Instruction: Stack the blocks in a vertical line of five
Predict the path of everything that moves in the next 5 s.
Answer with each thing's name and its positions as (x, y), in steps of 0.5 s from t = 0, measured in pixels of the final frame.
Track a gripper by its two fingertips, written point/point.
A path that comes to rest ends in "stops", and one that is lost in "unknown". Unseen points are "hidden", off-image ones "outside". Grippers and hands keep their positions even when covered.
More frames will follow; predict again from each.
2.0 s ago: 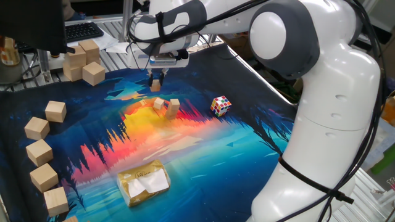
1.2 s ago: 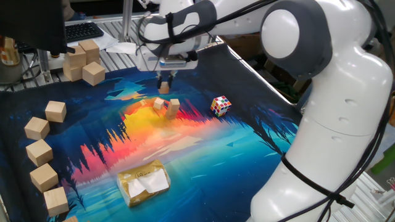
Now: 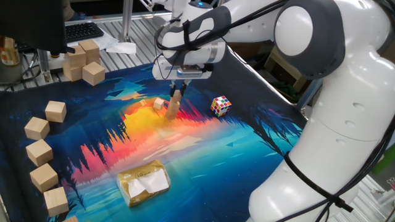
gripper: (179, 95)/(173, 96) (180, 97)/(173, 97) (179, 97)/(173, 98) (179, 97)/(173, 97) (179, 98)/(173, 98) (179, 98)/(173, 98) (179, 98)/(173, 98) (179, 98)/(173, 98) (185, 93)/(164, 94) (177, 86)/(156, 86) (175, 88)/(154, 88)

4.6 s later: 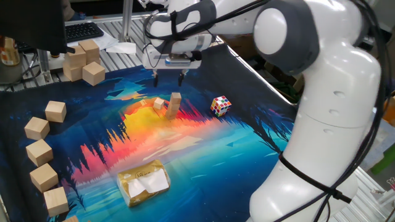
gripper: (177, 86)/(156, 86) (175, 88)/(154, 88) (172, 91)/(151, 90) (171, 93)/(150, 92) (170, 96)/(149, 94) (169, 99)/(148, 98) (169, 101)/(148, 100) (169, 104)/(148, 102) stops

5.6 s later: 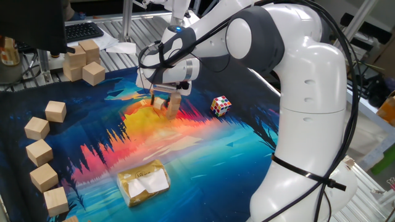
small pale wooden block: (159, 104) (159, 104) (159, 103) (158, 99) (158, 91) (161, 84) (168, 82) (175, 86) (178, 89) stops
gripper: (169, 107)/(148, 104) (169, 107)/(148, 104) (164, 106)/(153, 105) (161, 101)/(154, 100) (161, 91)/(154, 91) (164, 85)/(157, 86) (172, 83)/(165, 84) (178, 87)/(171, 88) (181, 92)/(175, 93) stops

